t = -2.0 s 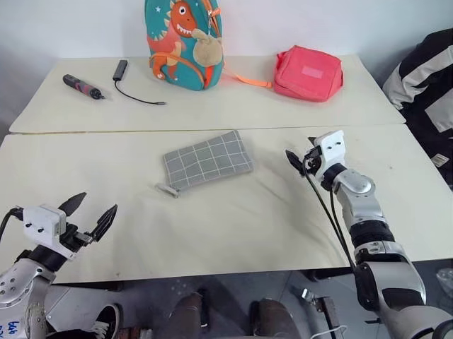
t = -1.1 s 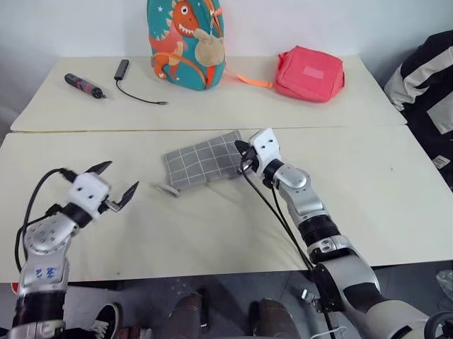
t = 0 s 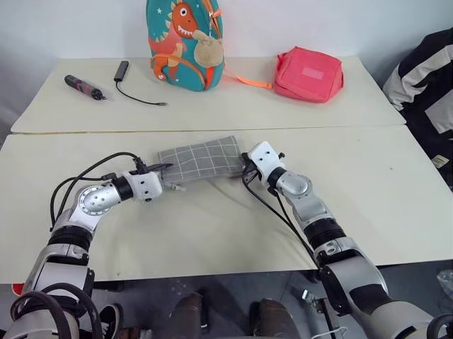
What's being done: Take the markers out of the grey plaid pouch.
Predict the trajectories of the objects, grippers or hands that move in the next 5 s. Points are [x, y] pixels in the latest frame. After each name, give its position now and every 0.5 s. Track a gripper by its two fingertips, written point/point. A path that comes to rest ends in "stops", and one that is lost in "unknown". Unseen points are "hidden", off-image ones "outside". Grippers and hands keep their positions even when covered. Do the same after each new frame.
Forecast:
grey plaid pouch: [202, 161] [214, 163] [226, 160] [234, 161] [235, 161] stops
left gripper: [173, 165]/[172, 168] [186, 172]/[185, 175] [204, 169]/[202, 173] [209, 172]/[207, 175] [210, 173]/[208, 176] stops
right gripper: [236, 172]/[241, 155] [240, 166]/[252, 149] [220, 208]/[236, 185] [213, 196]/[218, 179] [210, 189]/[208, 181] [210, 187]/[209, 183] [210, 187]/[209, 182] [210, 187]/[210, 182] [208, 198]/[210, 174] [208, 191]/[208, 181] [208, 196]/[208, 186]

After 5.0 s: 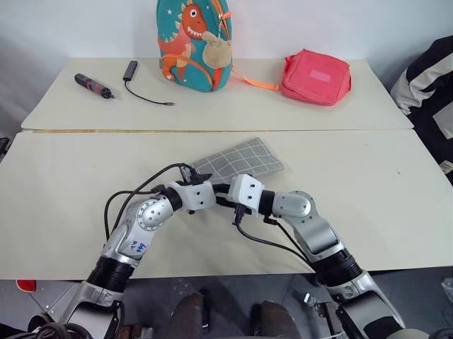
right gripper: [208, 196]/[208, 186] [213, 214]/[217, 180] [220, 201]/[236, 179] [214, 208]/[232, 194] [212, 203]/[222, 190] [226, 194]/[227, 191] [220, 199]/[226, 193] [218, 194]/[223, 186] [222, 189]/[223, 186] [248, 186]/[248, 184] [228, 190]/[236, 183]

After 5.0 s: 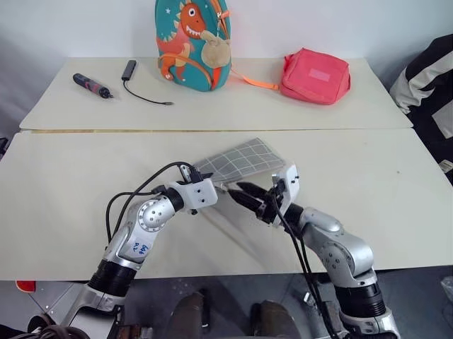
grey plaid pouch: [239, 162] [245, 163] [248, 168] [249, 169] [249, 169] [243, 169] [236, 169] [229, 167] [229, 164] [235, 167] [239, 169]
left gripper: [213, 173]/[212, 176] [218, 175]/[217, 178] [224, 177]/[222, 180] [224, 177]/[223, 180] [225, 177]/[224, 180] [216, 177]/[215, 180] [207, 176]/[206, 179] [200, 174]/[199, 177] [200, 172]/[199, 175] [206, 174]/[205, 177] [209, 174]/[207, 177]
right gripper: [228, 190]/[236, 183] [220, 193]/[230, 176] [221, 198]/[220, 186] [220, 191]/[220, 187] [224, 194]/[224, 191] [229, 190]/[229, 188] [234, 187]/[234, 185] [243, 182]/[243, 179] [237, 191]/[242, 183] [220, 199]/[232, 183] [217, 199]/[229, 186]

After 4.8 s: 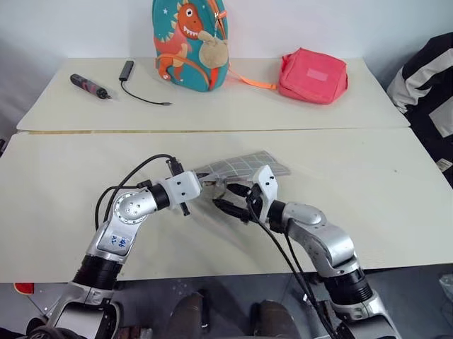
grey plaid pouch: [241, 169] [236, 170] [230, 171] [224, 169] [225, 168] [237, 167] [246, 169] [259, 175] [266, 178] stops
left gripper: [210, 174]/[209, 177] [207, 174]/[205, 177] [203, 175]/[202, 178] [194, 178]/[193, 181] [193, 182]/[192, 184] [204, 178]/[205, 180] [214, 176]/[215, 178] [233, 188]/[234, 190] [239, 193]/[239, 195] [235, 189]/[235, 192] [233, 189]/[233, 191]
right gripper: [212, 201]/[226, 186] [225, 196]/[233, 187] [237, 191]/[239, 189] [259, 190]/[265, 183] [263, 180]/[270, 170] [252, 155]/[252, 152] [237, 164]/[237, 162] [242, 178]/[242, 174] [246, 187]/[248, 179] [245, 186]/[248, 175] [245, 186]/[249, 172]

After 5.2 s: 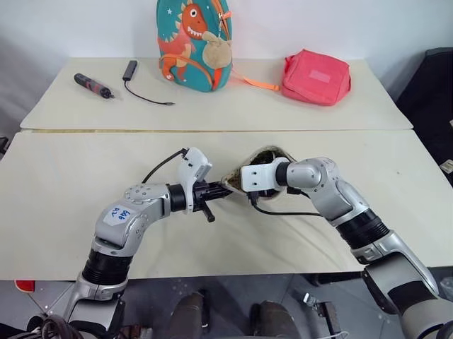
grey plaid pouch: [263, 174] [265, 169] [268, 172] [270, 179] [269, 181] [271, 179] [274, 174] [273, 166] [271, 165] [274, 169] [252, 166]
left gripper: [233, 189]/[233, 191] [234, 181]/[235, 184] [238, 182]/[238, 184] [238, 186]/[238, 189] [237, 187]/[237, 190] [239, 187]/[240, 190] [246, 180]/[247, 182] [249, 167]/[250, 169] [241, 172]/[242, 175] [242, 175]/[243, 178] [226, 162]/[228, 165]
right gripper: [244, 186]/[249, 172] [247, 177]/[255, 168] [251, 182]/[255, 173] [250, 185]/[253, 178] [247, 187]/[250, 179] [249, 189]/[253, 177] [257, 187]/[260, 175] [260, 178]/[262, 169] [255, 175]/[256, 169] stops

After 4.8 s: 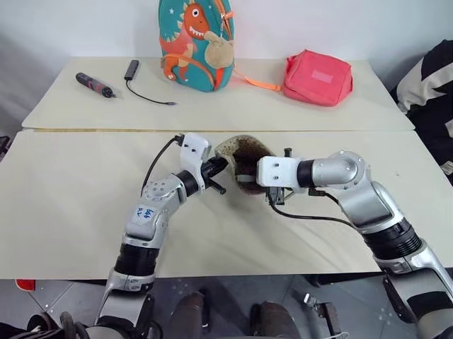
grey plaid pouch: [251, 167] [253, 165] [253, 166] [250, 170] [250, 169] [253, 171] [257, 174] stops
green highlighter marker: [260, 180] [270, 164] [299, 162] [329, 178] [325, 183] [327, 184] [327, 184] hidden hidden hidden [324, 184]
left gripper: [226, 160]/[229, 162] [224, 166]/[226, 169] [221, 174]/[222, 176] [216, 180]/[217, 182] [216, 180]/[217, 182] [223, 181]/[224, 183] [230, 185]/[231, 187] [231, 187]/[232, 189] [231, 189]/[231, 191] [230, 187]/[231, 190] [229, 183]/[229, 185]
right gripper: [256, 183]/[256, 177] [261, 163]/[263, 155] [286, 158]/[291, 150] [317, 174]/[323, 165] [316, 135]/[332, 113] [269, 153]/[274, 144] [251, 177]/[251, 170] [246, 185]/[246, 174] [244, 187]/[244, 177] [247, 179]/[246, 170] [252, 163]/[251, 154]

